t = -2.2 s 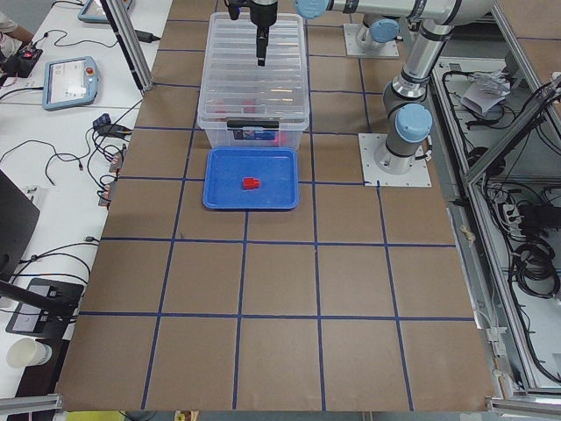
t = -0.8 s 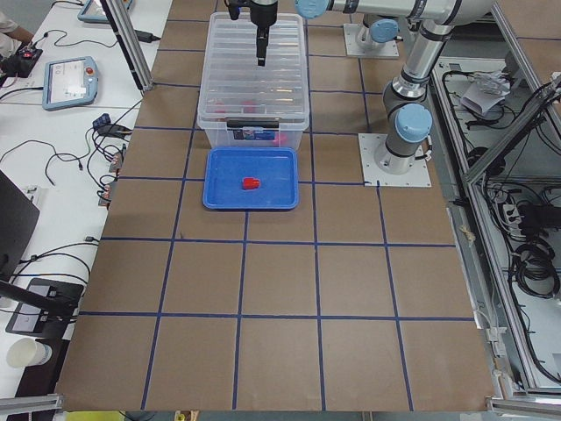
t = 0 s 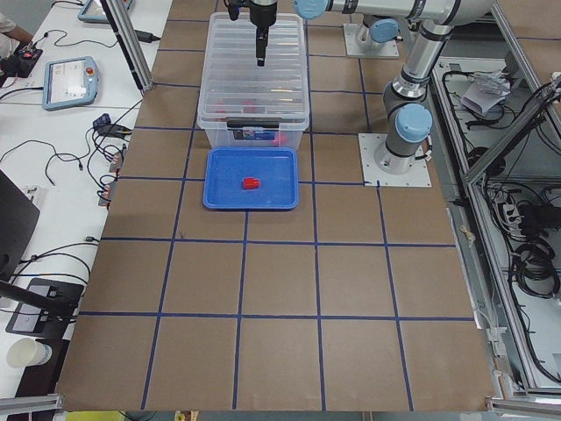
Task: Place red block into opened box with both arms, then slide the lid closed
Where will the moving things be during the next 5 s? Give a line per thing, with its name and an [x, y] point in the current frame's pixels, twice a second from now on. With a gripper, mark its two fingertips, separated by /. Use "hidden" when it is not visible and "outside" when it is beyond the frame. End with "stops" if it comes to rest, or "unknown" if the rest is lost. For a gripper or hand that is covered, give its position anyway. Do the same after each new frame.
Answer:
clear ribbed plastic lid: [255, 65] [255, 65] [255, 61] [256, 53] [256, 46] [257, 37] [257, 30] stops
robot's left gripper: [261, 67]/[263, 49] [261, 67]/[263, 50] [260, 68]/[262, 51] [259, 68]/[261, 51] [255, 75]/[258, 58] [253, 95]/[252, 76] [248, 127]/[246, 107] [242, 158]/[243, 136] [242, 182]/[244, 161] [246, 191]/[247, 170] [251, 196]/[251, 178]
robot's right gripper: [259, 15]/[264, 3] [256, 19]/[262, 7] [256, 20]/[261, 8] [256, 16]/[261, 4] [257, 9]/outside [258, 2]/outside outside outside outside outside outside

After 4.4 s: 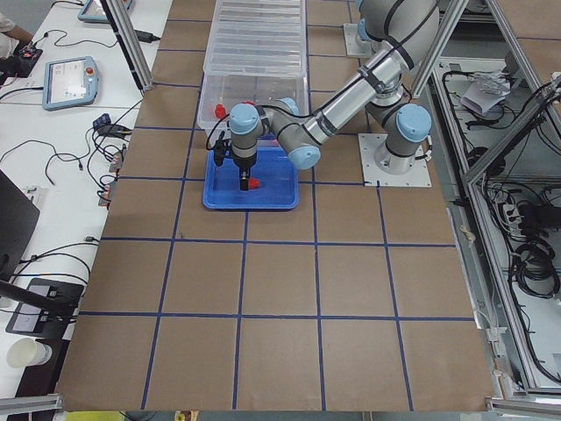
red block: [251, 183] [249, 182] [247, 180] [245, 179] [246, 153] [246, 127] [246, 106] hidden hidden hidden hidden
robot's left gripper: [245, 190]/[247, 169] [249, 195]/[250, 176] [251, 195]/[251, 188] [246, 185]/[246, 177] [235, 129]/[235, 121] [246, 101]/[245, 94] [248, 114]/[248, 108] [254, 124]/[253, 118] [255, 129]/[255, 123] [248, 124]/[248, 109] [248, 100]/[247, 82]

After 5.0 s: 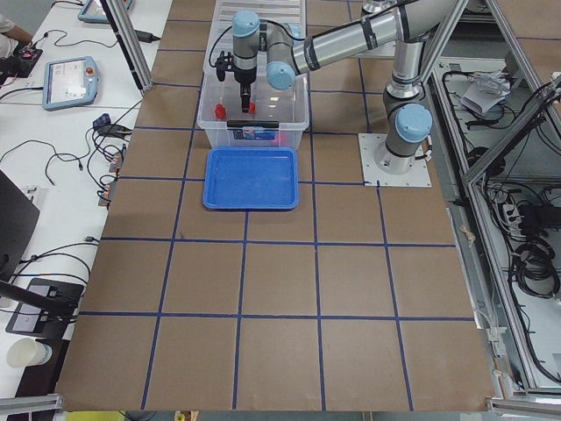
clear ribbed plastic lid: [258, 26] [258, 26] [258, 26] [258, 26] [257, 30] [257, 40] [256, 50] [256, 56] [255, 63] stops
robot's left gripper: [247, 102]/[246, 84] [258, 75]/[257, 57] [262, 67]/[262, 49] stops
robot's right gripper: outside outside outside outside outside outside [263, 6]/outside [262, 12]/outside [262, 15]/[266, 2] [257, 6]/outside outside

